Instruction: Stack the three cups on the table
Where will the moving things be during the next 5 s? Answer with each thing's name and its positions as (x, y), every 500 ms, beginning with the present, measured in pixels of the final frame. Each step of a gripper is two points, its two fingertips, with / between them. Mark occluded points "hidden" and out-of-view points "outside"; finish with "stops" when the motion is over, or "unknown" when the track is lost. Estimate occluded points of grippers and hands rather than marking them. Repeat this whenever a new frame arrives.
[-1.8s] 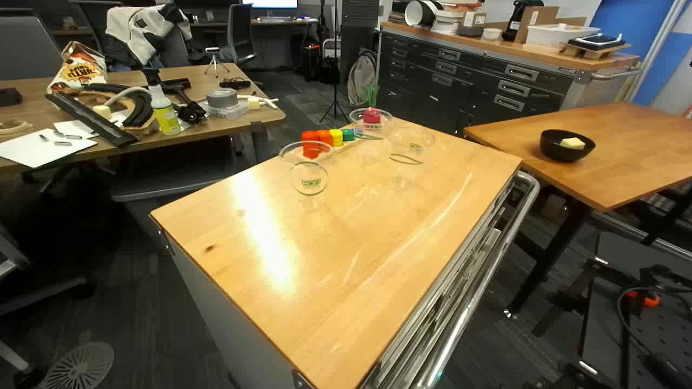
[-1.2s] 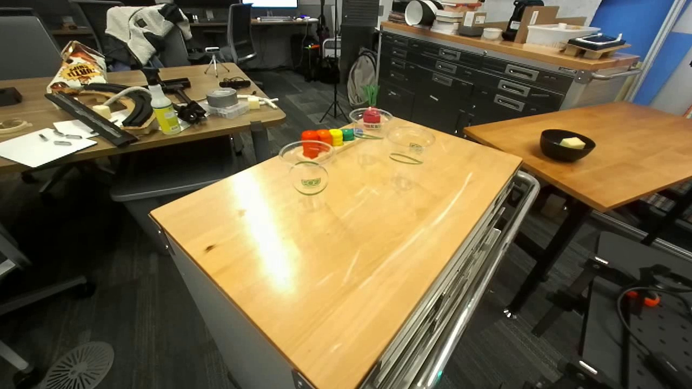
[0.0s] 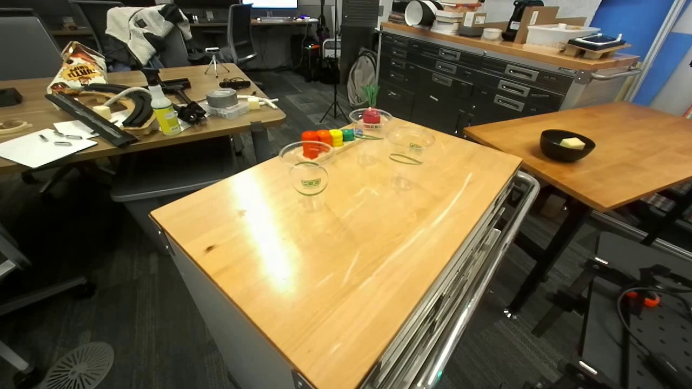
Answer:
clear plastic cup: (408, 158) (408, 158) (408, 158) (408, 158) (408, 158) (408, 158) (408, 158) (405, 155) (401, 152) (402, 131) (409, 73)
gripper: outside (508, 15)/(474, 29) (454, 52)/(421, 63) (440, 72)/(407, 84) (434, 104)/(402, 116) (426, 125)/(393, 135) (431, 118)/(397, 127) (441, 134)/(407, 146) (432, 151)/(416, 157) (411, 136)/(410, 136) (418, 84)/(417, 84)

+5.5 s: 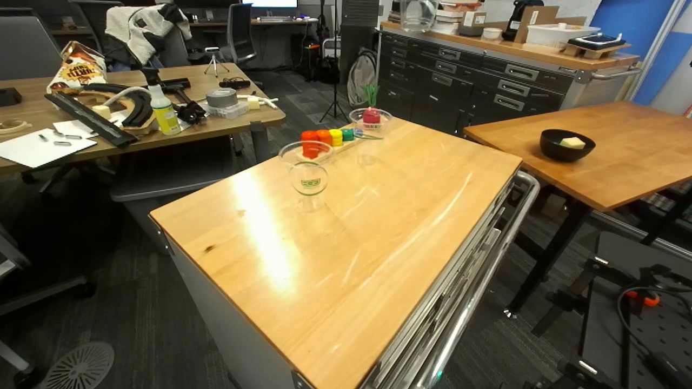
clear plastic cup: (417, 12) (370, 21) (359, 37) (365, 53) (370, 69) (370, 83) (365, 91) (365, 117) (365, 133) stops
gripper: outside (390, 1)/(388, 0) (376, 30)/(375, 29) (383, 40)/(381, 40) (386, 61)/(385, 61) (389, 71)/(387, 71) (383, 80)/(381, 80) (386, 82)/(371, 81) (404, 62)/(371, 60) outside/(395, 2) outside

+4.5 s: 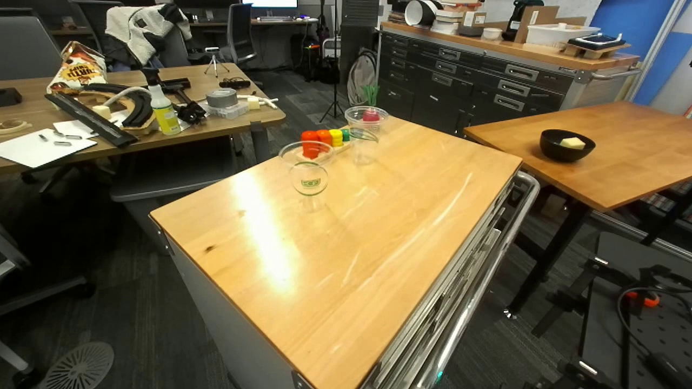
clear plastic cup: (309, 175) (309, 175) (309, 175) (309, 175) (309, 175) (309, 175) (310, 175) (315, 166) (327, 132) (346, 78) (362, 42)
gripper: (428, 0)/(395, 6) outside (359, 16)/(327, 33) (330, 58)/(292, 74) (326, 108)/(289, 126) (336, 137)/(302, 158) (339, 158)/(320, 170) (335, 153)/(333, 154) (347, 125)/(345, 126) (369, 44)/(367, 44) (385, 30)/(382, 30)

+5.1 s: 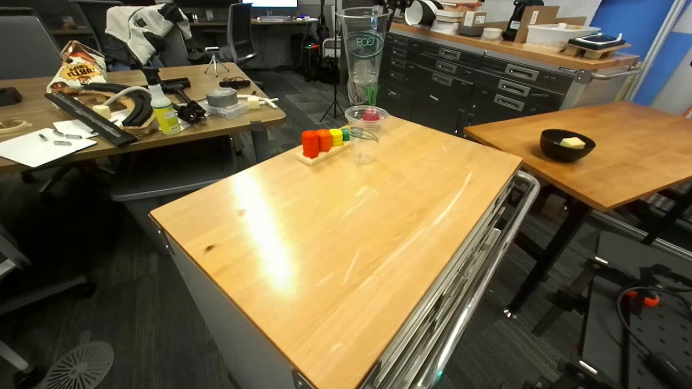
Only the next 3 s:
clear plastic cup: (363, 45) (366, 71) (367, 89) (367, 99) (368, 127) stops
gripper: (386, 34)/(383, 34) (389, 67)/(386, 67) (387, 77)/(384, 77) (386, 88)/(383, 88) (383, 84)/(367, 85) (406, 56)/(371, 60) outside

